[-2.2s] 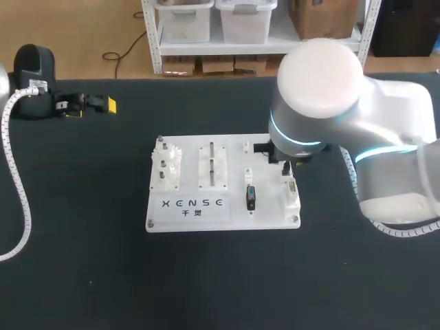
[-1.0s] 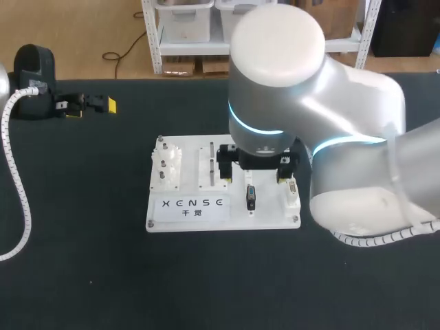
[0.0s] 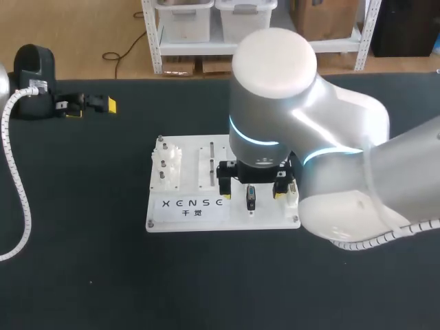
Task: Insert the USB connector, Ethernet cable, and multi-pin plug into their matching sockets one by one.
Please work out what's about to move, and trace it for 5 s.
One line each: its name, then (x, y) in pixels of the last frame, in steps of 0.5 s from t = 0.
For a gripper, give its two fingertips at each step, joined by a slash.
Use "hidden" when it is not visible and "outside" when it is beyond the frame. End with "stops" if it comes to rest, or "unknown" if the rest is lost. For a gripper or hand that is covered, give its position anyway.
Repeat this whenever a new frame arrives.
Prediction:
black multi-pin plug: (251, 197) (251, 197) (251, 197) (251, 197) (250, 195) (252, 186) (266, 182) (285, 184) (296, 184) stops
robot's right gripper: (233, 197)/(276, 195) (236, 198)/(267, 198) (244, 198)/(262, 198) (247, 198)/(261, 199) (249, 197)/(257, 198) (248, 186)/(256, 186) (260, 174)/(269, 174) (283, 174)/(291, 175) (297, 185)/(305, 185) (296, 182)/(304, 183) (292, 181)/(300, 182)

